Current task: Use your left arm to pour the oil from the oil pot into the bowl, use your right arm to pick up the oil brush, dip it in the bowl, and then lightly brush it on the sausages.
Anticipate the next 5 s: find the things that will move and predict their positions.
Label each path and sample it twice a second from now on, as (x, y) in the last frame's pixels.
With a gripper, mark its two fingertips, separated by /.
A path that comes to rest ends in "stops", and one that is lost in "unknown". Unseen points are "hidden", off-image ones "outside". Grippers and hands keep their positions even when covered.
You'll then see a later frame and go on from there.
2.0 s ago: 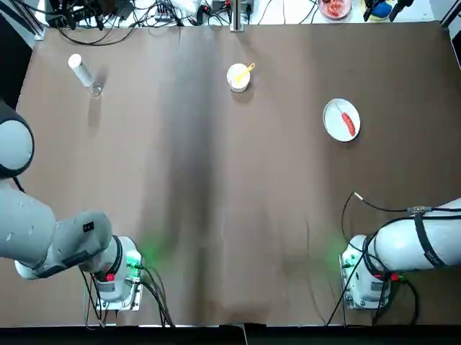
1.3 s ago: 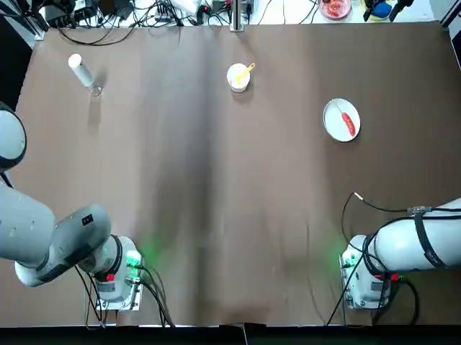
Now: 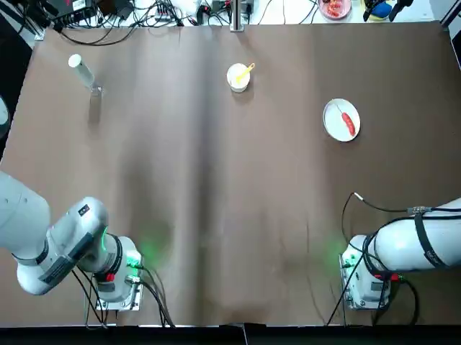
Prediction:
left gripper: (48, 29)/(62, 18) (64, 43)/(67, 21) (60, 58)/(60, 35) (56, 73)/(53, 52) (65, 77)/(61, 57) (72, 86)/(67, 67) (82, 94)/(77, 74) (92, 95)/(86, 77) (97, 94)/(90, 77) (100, 91)/(92, 77) (100, 89)/(94, 77)

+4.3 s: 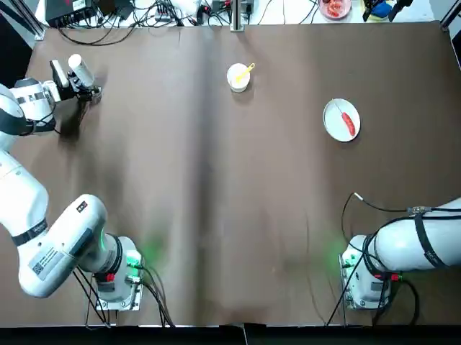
white-capped oil bottle: (84, 75) (85, 75) (91, 73) (96, 63) (110, 56) (137, 54) (164, 52) (184, 54) (195, 52) (203, 54) (211, 57)
left gripper: (99, 92)/(91, 76) (101, 90)/(93, 77) (100, 88)/(95, 78) (106, 79)/(101, 69) (120, 74)/(115, 64) (147, 74)/(142, 64) (173, 74)/(169, 63) (191, 77)/(189, 66) (200, 74)/(198, 64) (206, 74)/(205, 64) (212, 76)/(211, 65)

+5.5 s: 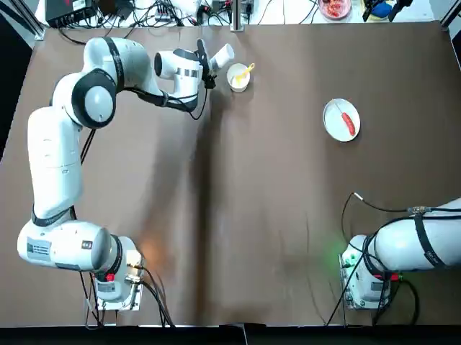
white-capped oil bottle: (219, 60) (219, 60) (218, 60) (218, 60) (218, 62) (216, 59) (214, 53) (209, 49) (194, 53) (169, 58) (137, 63)
left gripper: (217, 77)/(217, 66) (216, 75)/(216, 65) (215, 74)/(214, 63) (214, 73)/(213, 63) (214, 73)/(213, 63) (213, 72)/(212, 62) (211, 71)/(210, 60) (207, 70)/(207, 60) (196, 74)/(196, 63) (175, 79)/(175, 67) (147, 85)/(146, 73)
right gripper: (365, 20)/(391, 21) (365, 20)/(391, 21) (365, 20)/(391, 21) (365, 20)/(391, 21) (364, 20)/(390, 21) (353, 27)/(378, 27) (338, 36)/(361, 35) (321, 49)/(342, 46) (304, 56)/(324, 54) (290, 59)/(308, 60) (276, 64)/(292, 66)

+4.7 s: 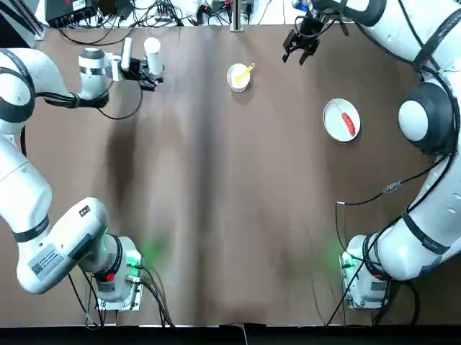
white-capped oil bottle: (155, 59) (121, 67) (115, 71) (111, 75) (108, 78) (109, 82) stops
left gripper: (164, 80)/(163, 69) (132, 89)/(131, 76) (127, 91)/(125, 79) (123, 92)/(120, 80) (120, 94)/(117, 83) (121, 98)/(117, 86) (121, 99)/(117, 85) (120, 100)/(114, 82) (104, 102)/(99, 82) (94, 94)/(92, 73) (101, 75)/(101, 54)
right gripper: (284, 62)/(301, 65) (269, 66)/(285, 67) (262, 67)/(276, 69) (255, 67)/(267, 71) (249, 67)/(259, 72) (250, 66)/(257, 69) (251, 66)/(256, 69) stops

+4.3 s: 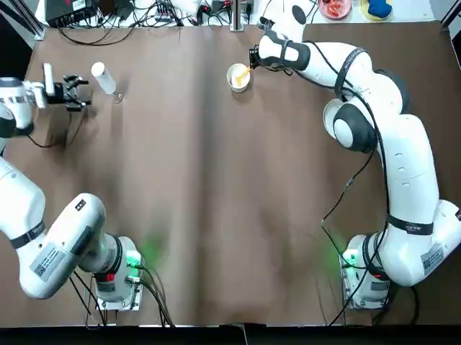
yellow oil brush: (243, 75) (244, 77) (244, 79) (248, 77) (266, 62) (291, 55) (325, 68) (342, 76) (364, 82) (363, 99) (356, 109)
left gripper: (91, 103)/(88, 82) (97, 84)/(97, 63) (104, 64)/(105, 44) (112, 48)/(112, 29) (124, 43)/(112, 31) (133, 39)/(112, 32) (136, 36)/(111, 34) (133, 39)/(107, 37) (128, 40)/(102, 38) stops
right gripper: (250, 67)/(254, 69) (249, 67)/(253, 69) (248, 68)/(252, 70) (252, 65)/(255, 66) (271, 46)/(275, 47) (297, 37)/(301, 39) (330, 50)/(333, 51) (346, 58)/(350, 58) (368, 63)/(371, 64) (365, 82)/(368, 82) (357, 90)/(361, 90)

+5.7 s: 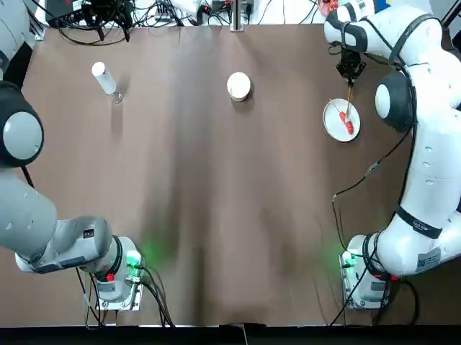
yellow oil brush: (349, 104) (342, 95) (336, 93) (342, 98) (353, 104) (357, 107) (350, 105) (340, 100) (325, 86) (294, 78) (264, 66)
right gripper: (349, 87)/(352, 87) (343, 78)/(347, 78) (339, 75)/(343, 76) (344, 80)/(348, 81) (354, 86)/(357, 86) (356, 90)/(360, 90) (349, 88)/(353, 88) (341, 82)/(344, 82) (328, 68)/(331, 69) (300, 62)/(304, 63) (273, 52)/(277, 55)

